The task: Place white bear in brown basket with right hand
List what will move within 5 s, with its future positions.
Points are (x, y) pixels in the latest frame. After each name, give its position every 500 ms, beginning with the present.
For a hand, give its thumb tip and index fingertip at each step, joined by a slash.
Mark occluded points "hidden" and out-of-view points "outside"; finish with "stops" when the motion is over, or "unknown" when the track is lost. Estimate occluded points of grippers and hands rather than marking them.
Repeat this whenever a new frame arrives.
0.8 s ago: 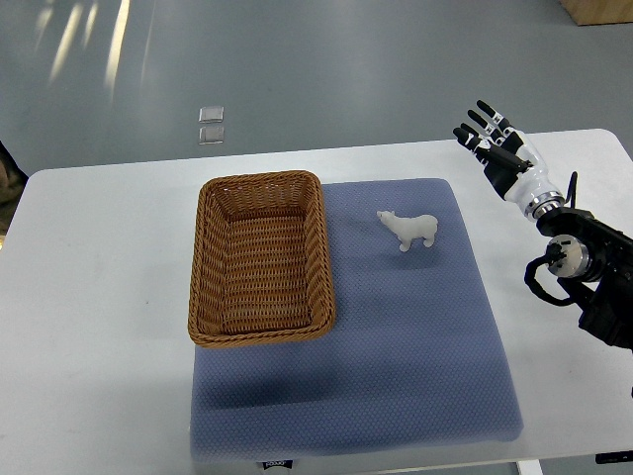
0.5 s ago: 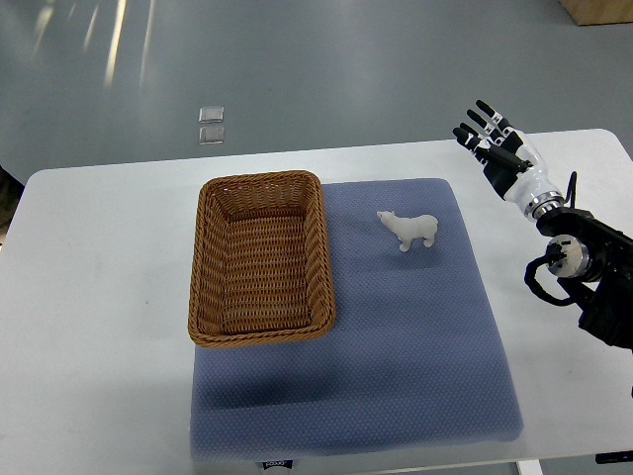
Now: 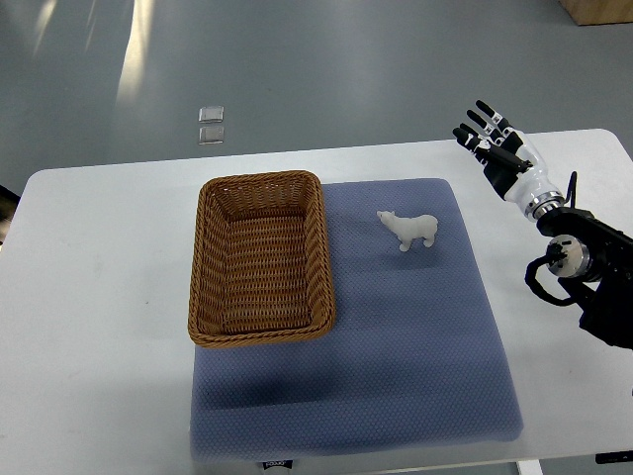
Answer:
white toy bear: (409, 230) (409, 230) (409, 230) (409, 230) (409, 230) (409, 230) (408, 227) (394, 206) (306, 190) (273, 216) (276, 234)
black and white robot hand: (458, 136)/(479, 102) (447, 140)/(466, 103) (414, 165)/(422, 111) (417, 200)/(407, 144) (420, 236)/(392, 177) (421, 242)/(395, 199) (421, 240)/(401, 212) (406, 216)/(390, 190) (322, 198)/(301, 174) (286, 221)/(253, 195) (288, 224)/(240, 177)

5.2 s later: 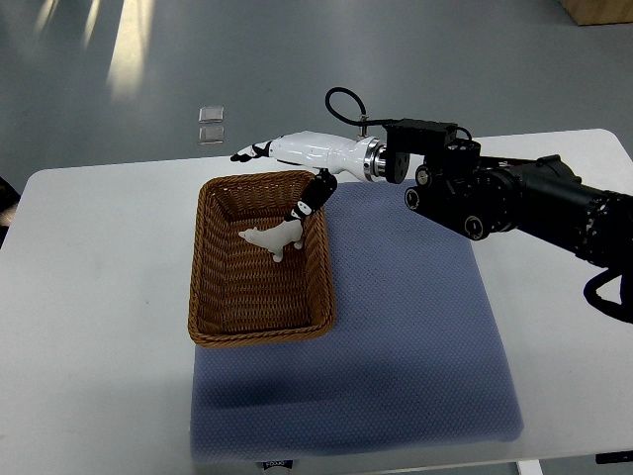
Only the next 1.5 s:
black and white robot hand: (287, 219)/(232, 158) (360, 130)/(370, 59) (450, 101)/(488, 73) (464, 103)/(501, 84)

